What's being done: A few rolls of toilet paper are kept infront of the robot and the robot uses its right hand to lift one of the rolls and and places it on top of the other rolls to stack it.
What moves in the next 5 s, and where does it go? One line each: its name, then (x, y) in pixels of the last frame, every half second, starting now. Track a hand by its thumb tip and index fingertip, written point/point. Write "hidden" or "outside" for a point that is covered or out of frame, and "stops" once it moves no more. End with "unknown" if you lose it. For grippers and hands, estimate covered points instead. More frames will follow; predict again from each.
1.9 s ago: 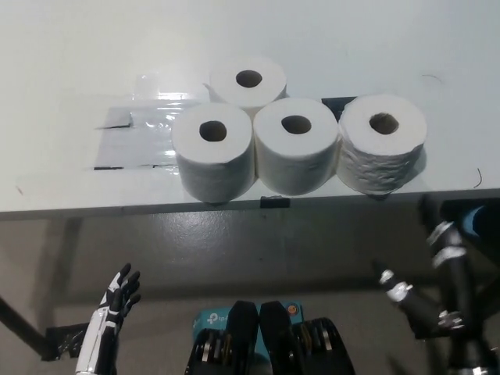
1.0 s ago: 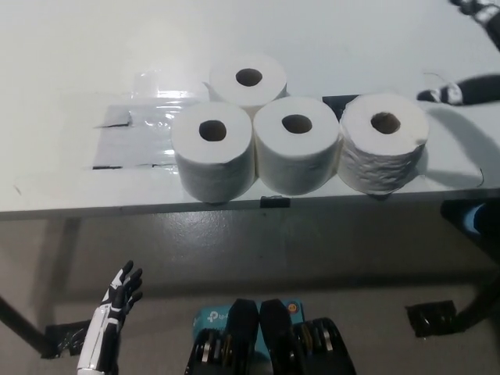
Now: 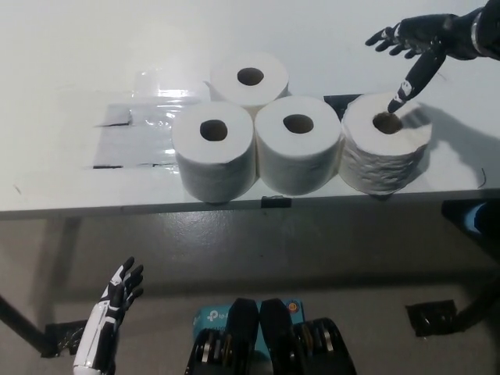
wrinkled white toilet paper roll: (384, 145) (384, 145) (384, 145) (384, 145) (384, 145) (384, 145) (384, 145) (386, 148) (407, 138) (433, 129) (447, 105)
left robot hand: (120, 284)/(131, 259) (121, 285)/(132, 260) (121, 287)/(133, 261) (120, 287)/(132, 262) (120, 288)/(132, 262) (120, 288)/(131, 262) (118, 287)/(131, 261) (113, 286)/(128, 260) (104, 285)/(121, 258) (98, 285)/(115, 259) (96, 290)/(113, 263)
right robot hand: (390, 110)/(366, 44) (394, 116)/(372, 49) (389, 115)/(370, 46) (394, 120)/(374, 51) (392, 124)/(371, 60) (384, 130)/(358, 77) (384, 131)/(354, 92) (388, 131)/(366, 97) (425, 124)/(416, 88) (460, 131)/(465, 98) (472, 127)/(485, 94)

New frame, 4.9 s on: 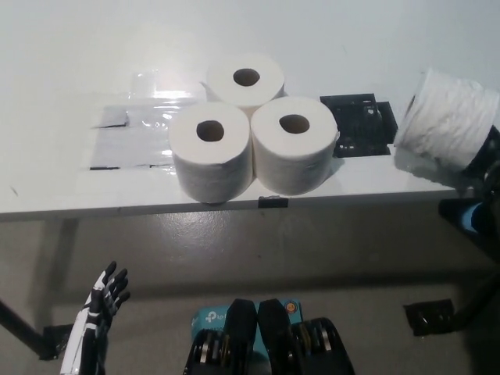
wrinkled white toilet paper roll: (448, 120) (445, 45) (392, 44) (341, 47) (312, 53) (304, 48) (303, 50) (298, 61) (280, 79) (280, 78) (261, 81)
left robot hand: (97, 290)/(113, 263) (95, 289)/(112, 261) (95, 289)/(112, 260) (95, 288)/(112, 259) (94, 284)/(112, 255) (94, 282)/(112, 253) (93, 281)/(111, 252) (93, 279)/(111, 250) (94, 274)/(112, 247) (94, 272)/(112, 244) (94, 270)/(112, 242)
right robot hand: (473, 141)/(486, 109) (470, 68)/(482, 35) (419, 63)/(427, 28) (367, 62)/(372, 26) (338, 63)/(338, 26) (329, 46)/(324, 8) (326, 37)/(317, 1) (321, 42)/(309, 5) (300, 59)/(290, 22) (286, 55)/(274, 16) (269, 63)/(257, 9)

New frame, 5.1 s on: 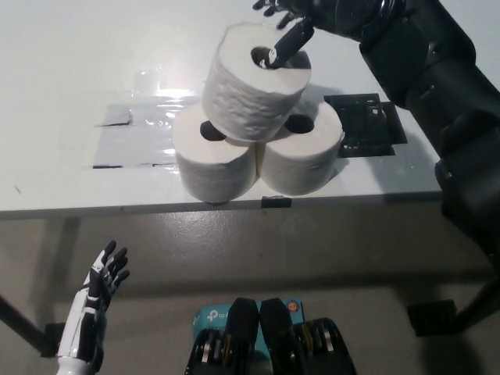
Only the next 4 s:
wrinkled white toilet paper roll: (256, 82) (253, 84) (243, 89) (239, 90) stops
left robot hand: (95, 270)/(112, 242) (95, 265)/(114, 237) (98, 265)/(117, 239) (98, 266)/(117, 239) (101, 251)/(119, 226) (107, 233)/(123, 208) (106, 234)/(123, 209) (102, 239)/(120, 212) (99, 247)/(117, 220)
right robot hand: (265, 65)/(254, 7) (258, 70)/(251, 23) outside outside (355, 103)/(349, 30) (396, 193)/(417, 118) (372, 260)/(418, 167) (341, 272)/(386, 192) (341, 282)/(390, 202)

